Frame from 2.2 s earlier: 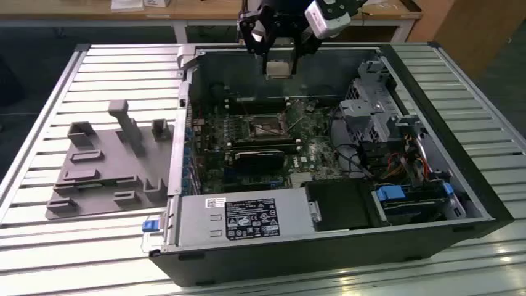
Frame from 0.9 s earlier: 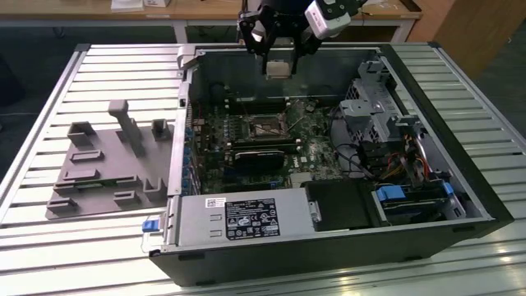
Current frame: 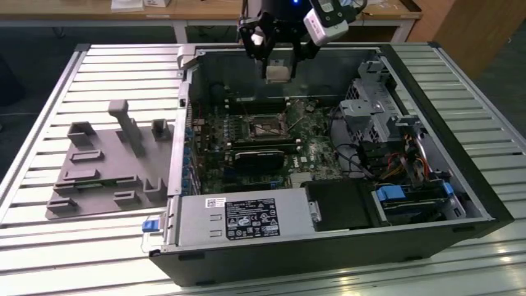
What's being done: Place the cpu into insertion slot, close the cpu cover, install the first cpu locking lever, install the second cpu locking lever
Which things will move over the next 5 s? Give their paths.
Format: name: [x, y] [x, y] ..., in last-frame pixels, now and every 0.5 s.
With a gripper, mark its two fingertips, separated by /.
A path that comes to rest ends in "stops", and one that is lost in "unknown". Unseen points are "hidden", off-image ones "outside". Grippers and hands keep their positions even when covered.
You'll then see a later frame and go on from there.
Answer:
silver CPU chip: [278, 74] [277, 76] [277, 77] [277, 80] [278, 82] [278, 84] [278, 86] [278, 87] [278, 89] stops
gripper: [289, 81]/[266, 81] [289, 82]/[266, 82] [289, 85]/[266, 84] [289, 87]/[266, 86] [290, 90]/[267, 87] [290, 92]/[268, 88] [290, 95]/[268, 89] [291, 97]/[269, 90] [291, 99]/[270, 91] stops

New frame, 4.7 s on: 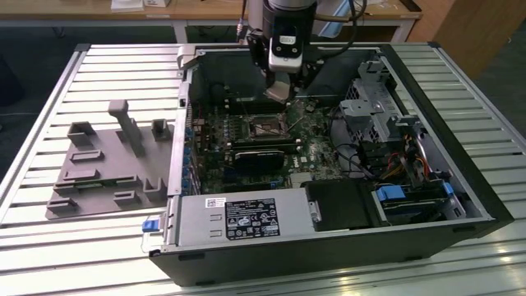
silver CPU chip: [279, 91] [279, 93] [279, 95] [279, 97] [279, 98] [280, 100] [280, 101] [280, 103] stops
gripper: [291, 102]/[272, 92] [291, 104]/[273, 93] [291, 106]/[274, 94] [290, 108]/[275, 95] [290, 110]/[277, 97] [289, 112]/[278, 98] [289, 114]/[279, 99] [288, 116]/[280, 101] [287, 118]/[281, 102] [286, 119]/[281, 104] [284, 120]/[279, 104]

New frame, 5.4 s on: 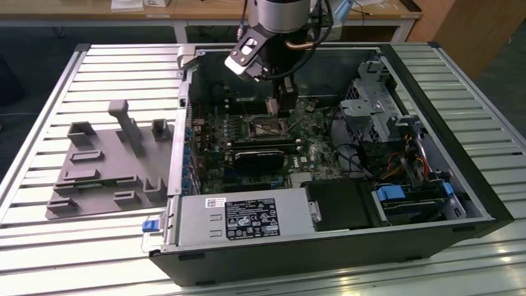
silver CPU chip: [278, 106] [277, 107] [276, 108] [275, 109] [275, 110] [274, 111] [274, 113] [273, 114] stops
gripper: [283, 120]/[279, 105] [282, 121]/[278, 106] [280, 123]/[278, 108] [280, 124]/[278, 108] [279, 124]/[277, 109] [278, 125]/[276, 110] [278, 126]/[275, 111] stops

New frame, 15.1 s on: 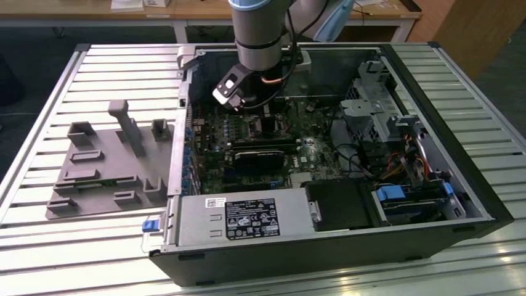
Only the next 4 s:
gripper: [269, 138]/[266, 122] [269, 138]/[266, 121] [269, 136]/[266, 119] [269, 134]/[267, 118] [269, 134]/[267, 118] [269, 134]/[267, 119] [269, 131]/[267, 122] [268, 128]/[268, 125] [268, 127]/[268, 127]

